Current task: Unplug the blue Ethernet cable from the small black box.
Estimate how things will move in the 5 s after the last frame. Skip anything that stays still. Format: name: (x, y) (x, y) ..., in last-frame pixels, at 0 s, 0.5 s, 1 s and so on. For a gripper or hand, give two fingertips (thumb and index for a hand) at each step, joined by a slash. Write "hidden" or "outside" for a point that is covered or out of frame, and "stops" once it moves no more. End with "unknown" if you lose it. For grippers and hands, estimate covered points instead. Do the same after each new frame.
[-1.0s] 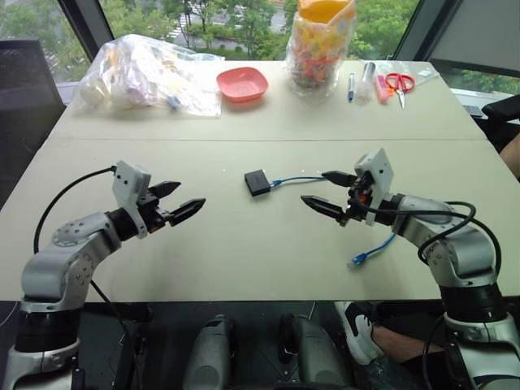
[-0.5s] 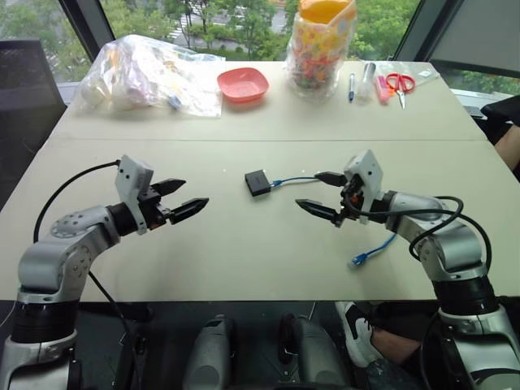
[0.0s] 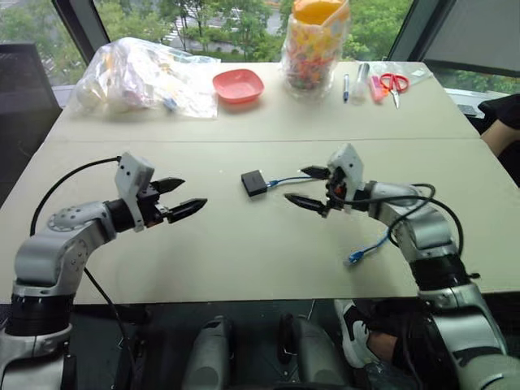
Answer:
small black box: (253, 183) (242, 185) (237, 178) (245, 150) (246, 144) (243, 136) (240, 122) (249, 121) (250, 122) (251, 125) (233, 124)
blue Ethernet cable: (340, 210) (328, 210) (322, 208) (335, 196) (337, 195) (332, 191) (327, 183) (340, 179) (340, 180) (340, 180) (373, 184)
left gripper: (184, 180)/(207, 200) (179, 188)/(202, 210) (183, 184)/(204, 203) (213, 146)/(226, 154) (234, 136)/(243, 141) (239, 129)/(242, 131) (235, 115)/(237, 118) (246, 112)/(248, 115) (246, 113)/(249, 115) (247, 115)/(249, 117) (228, 117)/(231, 118)
right gripper: (300, 170)/(284, 195) (271, 182)/(264, 194) (255, 184)/(253, 188) (265, 156)/(264, 160) (266, 150)/(266, 154) (269, 148)/(262, 155) (274, 143)/(255, 155) (266, 127)/(262, 131) (267, 123)/(264, 126) (268, 122)/(266, 125) (304, 112)/(302, 115)
human hand on the right: outside outside (510, 162)/(510, 171) outside outside outside outside (490, 159)/(494, 168) (483, 149)/(487, 159) outside outside

